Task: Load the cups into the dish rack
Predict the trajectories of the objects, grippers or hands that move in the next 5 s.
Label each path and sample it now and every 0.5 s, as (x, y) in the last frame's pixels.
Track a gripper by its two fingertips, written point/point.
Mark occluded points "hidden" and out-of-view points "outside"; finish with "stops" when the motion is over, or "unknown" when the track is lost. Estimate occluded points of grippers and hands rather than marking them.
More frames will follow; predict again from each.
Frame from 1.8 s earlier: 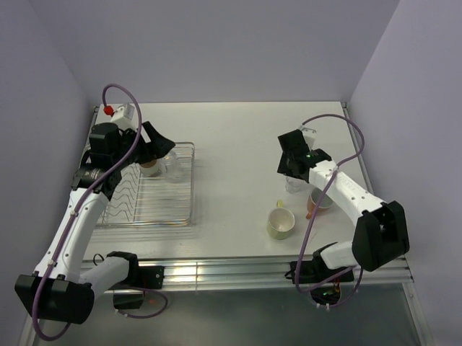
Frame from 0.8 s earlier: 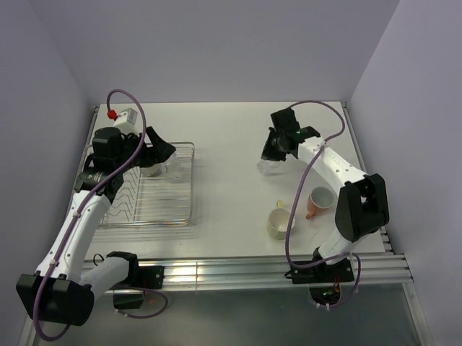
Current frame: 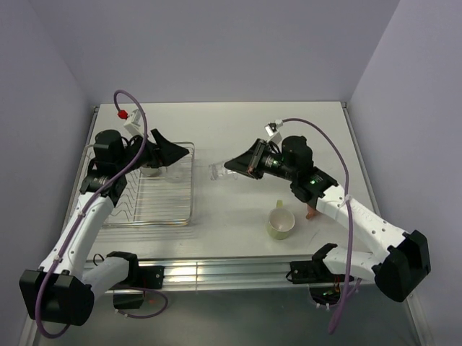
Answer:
clear glass tumbler: (223, 171) (203, 143) (199, 141) (196, 138) (195, 138) (197, 142) (198, 144) (190, 143) (150, 143) hidden (91, 178)
robot's left gripper: (175, 151)/(188, 150) (183, 143)/(191, 143) (187, 143)/(195, 143) (194, 142)/(199, 143) (197, 142)/(200, 143) (198, 144)/(201, 145) (198, 145)/(201, 145) (194, 143)/(199, 143) (149, 139)/(164, 134) (94, 180)/(110, 168) (86, 186)/(99, 173)
robot's right gripper: (226, 164)/(226, 164) (206, 138)/(206, 138) (202, 136)/(202, 136) (200, 133)/(200, 133) (200, 133)/(200, 133) (201, 139)/(201, 139) (202, 140)/(202, 140) (203, 137)/(206, 139) (226, 125)/(232, 128) (241, 124)/(249, 127) (240, 126)/(248, 128)

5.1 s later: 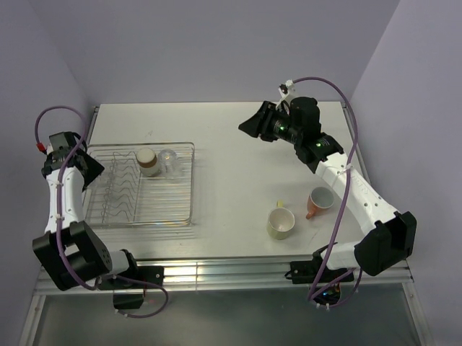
robot's left gripper: (85, 187)/(98, 175) (85, 191)/(97, 178) (86, 193)/(98, 180) (85, 193)/(97, 181) (86, 196)/(99, 182) (84, 196)/(99, 181) (79, 186)/(95, 169) (109, 158)/(128, 146) (148, 154)/(168, 148) (156, 161)/(176, 158) (158, 163)/(178, 160)
robot's right gripper: (240, 126)/(248, 128) (241, 127)/(249, 129) (243, 127)/(250, 129) (243, 127)/(250, 130) (243, 128)/(250, 130) (242, 128)/(250, 130) (242, 128)/(250, 130) (249, 135)/(257, 138) (271, 176)/(279, 179) (281, 182)/(289, 186) (270, 206)/(279, 207)

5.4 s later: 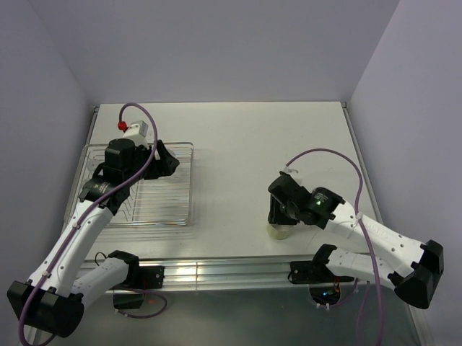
yellow-green mug: (281, 222) (279, 222) (277, 217) (219, 148) (203, 135) (197, 133) (195, 134) (197, 140) (181, 141) (149, 161) (144, 177)
robot's left gripper: (158, 164)/(178, 161) (158, 164)/(177, 161) (158, 164)/(178, 161) (167, 151)/(184, 148) (180, 138)/(191, 137) (186, 139)/(193, 140) (190, 139)/(194, 142) (190, 144)/(197, 145) (167, 147)/(183, 145) (129, 172)/(152, 166) (128, 184)/(152, 178)
robot's right gripper: (269, 219)/(278, 219) (265, 222)/(274, 222) (265, 218)/(266, 218) (208, 147)/(210, 147) (197, 127)/(198, 127) (195, 129)/(195, 130) (195, 130)/(195, 131) (200, 133)/(201, 136) (227, 135)/(231, 138) (236, 144)/(243, 146) (237, 146)/(244, 148)

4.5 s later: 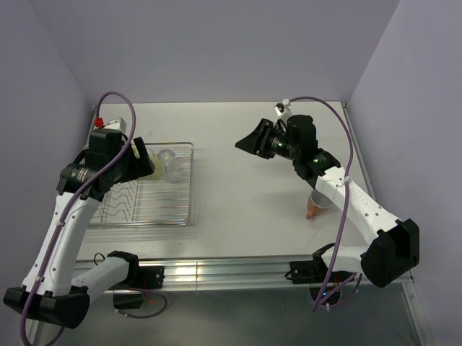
yellow-green mug: (147, 162) (144, 178) (146, 182) (147, 185) stops
robot's left gripper: (129, 173)/(152, 166) (128, 184)/(152, 178) (131, 185)/(155, 181) (133, 186)/(156, 183) (134, 188)/(157, 184) (133, 188)/(155, 184) (132, 187)/(156, 183) (126, 177)/(151, 171) (123, 161)/(149, 153) (148, 161)/(171, 158) (150, 162)/(174, 158)
robot's right gripper: (236, 144)/(243, 146) (237, 146)/(244, 148) (237, 146)/(244, 148) (236, 148)/(243, 150) (236, 149)/(243, 151) (235, 149)/(242, 152) (235, 149)/(242, 152) (236, 149)/(243, 152) (266, 146)/(278, 151) (308, 177)/(316, 184) (309, 192)/(317, 198)

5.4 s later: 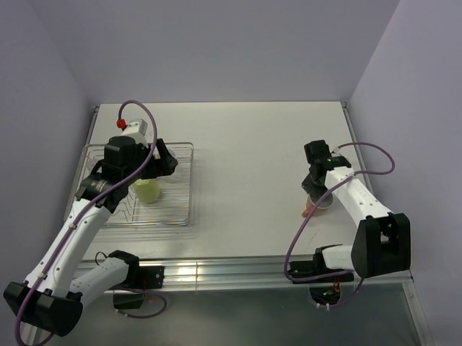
salmon pink mug: (318, 201) (262, 154) (229, 128) (213, 128) (205, 132) (204, 135) (196, 141) (169, 156) (166, 172) (169, 178) (173, 184)
robot's left gripper: (153, 164)/(176, 161) (180, 157)/(197, 155) (197, 134)/(201, 132) (202, 127)/(202, 125) (206, 133)/(204, 130) (203, 136)/(203, 133) (192, 141)/(197, 139) (156, 156)/(174, 153) (151, 172)/(173, 172) (156, 174)/(177, 176) (161, 179)/(182, 181)
robot's right gripper: (311, 194)/(311, 194) (263, 149)/(264, 149) (233, 116)/(233, 116) (220, 120)/(220, 120) (210, 125)/(210, 125) (207, 125)/(208, 126) (222, 124)/(228, 127) (241, 131)/(252, 133) (242, 132)/(252, 135) stops

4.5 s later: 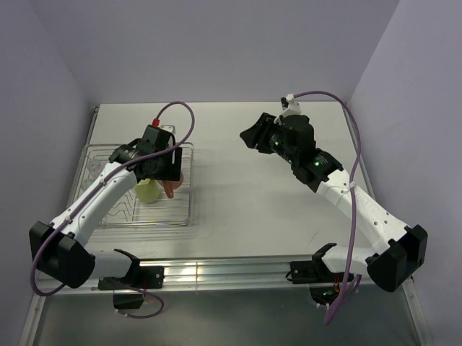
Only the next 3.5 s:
salmon pink mug: (170, 179) (173, 185) stops
robot's left gripper: (156, 174)/(177, 176) (161, 179)/(182, 181) (162, 184)/(182, 187) (162, 183)/(182, 186) (162, 184)/(182, 187) (160, 183)/(183, 187) (160, 180)/(185, 184) (158, 161)/(186, 164)

